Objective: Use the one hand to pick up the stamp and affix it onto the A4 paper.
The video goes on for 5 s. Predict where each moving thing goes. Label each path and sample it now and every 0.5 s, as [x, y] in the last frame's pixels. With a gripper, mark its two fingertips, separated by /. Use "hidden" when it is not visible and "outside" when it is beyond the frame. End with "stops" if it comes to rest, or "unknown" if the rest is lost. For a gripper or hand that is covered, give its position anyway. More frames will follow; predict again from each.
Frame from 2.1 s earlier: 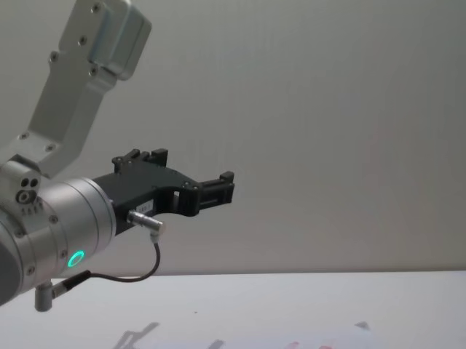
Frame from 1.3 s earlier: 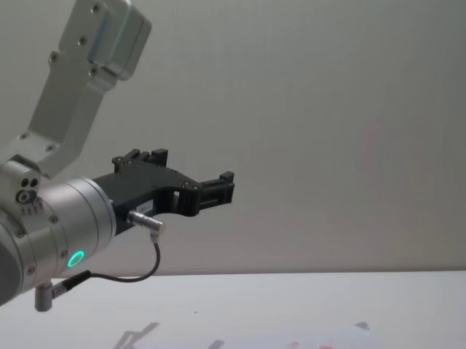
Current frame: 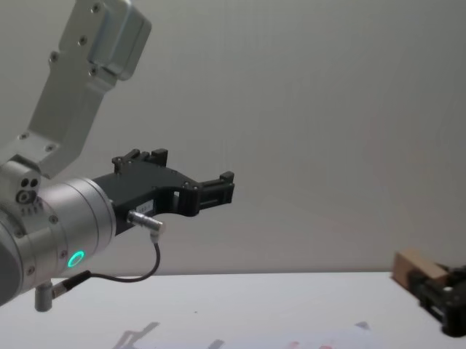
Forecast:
wooden block stamp: [419, 273] [400, 304] [380, 335] [374, 343] [382, 291] [429, 258] hidden hidden hidden hidden hidden
right gripper: [412, 278]/[438, 270] outside outside [369, 347]/[395, 339] [376, 296]/[402, 289] [426, 263]/[442, 256] outside outside outside outside outside

